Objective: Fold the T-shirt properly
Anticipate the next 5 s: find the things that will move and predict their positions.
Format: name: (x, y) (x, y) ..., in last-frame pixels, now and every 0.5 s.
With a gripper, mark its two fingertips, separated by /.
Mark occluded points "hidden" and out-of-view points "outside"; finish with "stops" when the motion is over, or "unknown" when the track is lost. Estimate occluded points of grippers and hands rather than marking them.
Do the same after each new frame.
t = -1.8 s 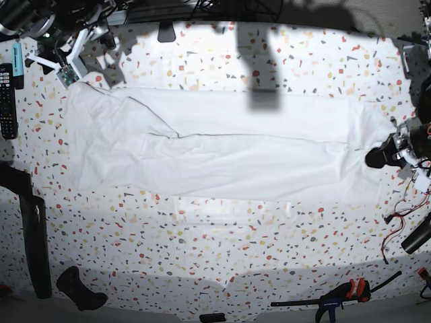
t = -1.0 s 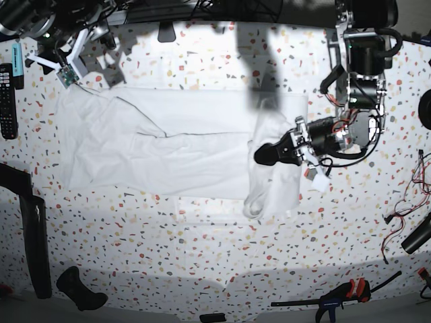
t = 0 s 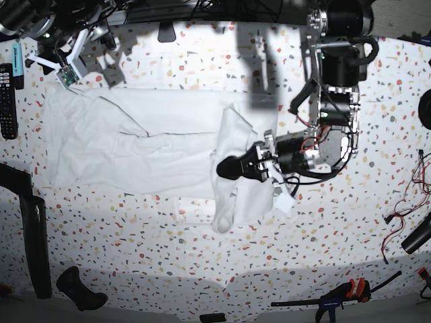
robot's left gripper: (220, 167)/(219, 167) (197, 161)/(196, 161) (197, 153)/(195, 152) (189, 168)/(176, 162) (186, 145)/(174, 137) (166, 142)/(154, 134) (187, 169)/(171, 155) (190, 181)/(174, 167) stops
robot's right gripper: (116, 57)/(91, 77) (117, 60)/(91, 79) (117, 60)/(91, 79) (117, 60)/(91, 79) (117, 62)/(92, 81) (117, 62)/(92, 81) (105, 96)/(77, 111) (42, 131)/(19, 131) (20, 160)/(8, 156) (43, 159)/(32, 152) (66, 155)/(53, 150)

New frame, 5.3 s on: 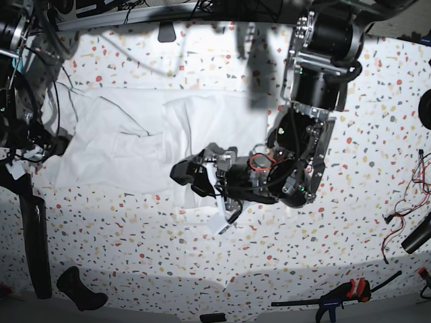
white T-shirt: (159, 145) (162, 145) (165, 154) (182, 162) (199, 159) (202, 156) (201, 156) (207, 157) (218, 157) (222, 157) (223, 157)
robot's left gripper: (190, 182)/(174, 168) (221, 159)/(205, 146) (227, 153)/(210, 140) (227, 154)/(210, 141) (227, 154)/(210, 141) (228, 154)/(212, 140) (249, 180)/(232, 167) (308, 187)/(292, 178) stops
robot's right gripper: (72, 153)/(60, 148) (77, 145)/(76, 144) (77, 182)/(77, 182) (111, 218)/(110, 217) (187, 193)/(186, 193) (193, 174)/(192, 174) (193, 174)/(192, 174) (217, 206)/(213, 206) (269, 194)/(263, 195) (242, 178)/(235, 180) (237, 211)/(230, 212)

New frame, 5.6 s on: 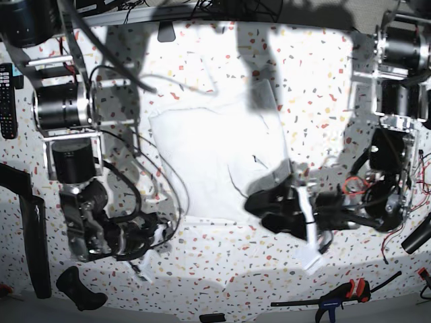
white T-shirt: (224, 157) (224, 157) (227, 156) (230, 155) (219, 149) (235, 147) (247, 142) (255, 157) stops
robot's left gripper: (253, 214)/(240, 195) (219, 149)/(207, 127) (236, 100)/(219, 82) (261, 111)/(242, 95) (262, 132)/(244, 120) (299, 163)/(281, 150) (303, 170)/(284, 157) (302, 215)/(283, 203) (276, 201)/(260, 188) (244, 195)/(229, 183) (239, 202)/(219, 186)
robot's right gripper: (177, 239)/(166, 244) (188, 249)/(177, 254) (205, 215)/(194, 221) (204, 197)/(194, 203) (190, 164)/(179, 172) (201, 132)/(191, 140) (226, 127)/(216, 137) (223, 143)/(212, 154) (189, 193)/(177, 202) (112, 195)/(99, 202) (97, 190)/(84, 197)

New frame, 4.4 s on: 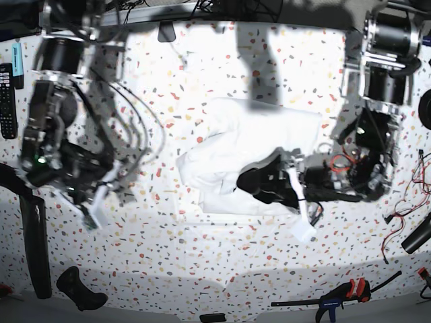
robot's left gripper: (251, 189)/(238, 177) (232, 190)/(214, 176) (247, 180)/(228, 169) (248, 173)/(228, 159) (249, 182)/(230, 168) (239, 216)/(218, 198) (322, 249)/(295, 234) (351, 154)/(327, 140) (389, 102)/(364, 90) (383, 42)/(359, 29) outside
robot's right gripper: (124, 199)/(111, 206) (97, 190)/(84, 197) (97, 190)/(84, 197) (101, 191)/(88, 198) (101, 191)/(88, 198) (101, 191)/(88, 198) (108, 192)/(96, 199) (115, 164)/(103, 173) (80, 108)/(67, 116) (51, 41)/(37, 48) outside/(79, 2)

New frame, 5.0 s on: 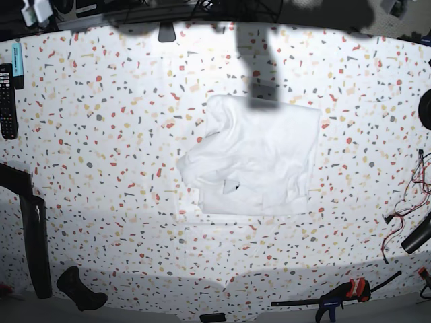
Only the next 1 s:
robot's right gripper: outside/(79, 2) outside outside

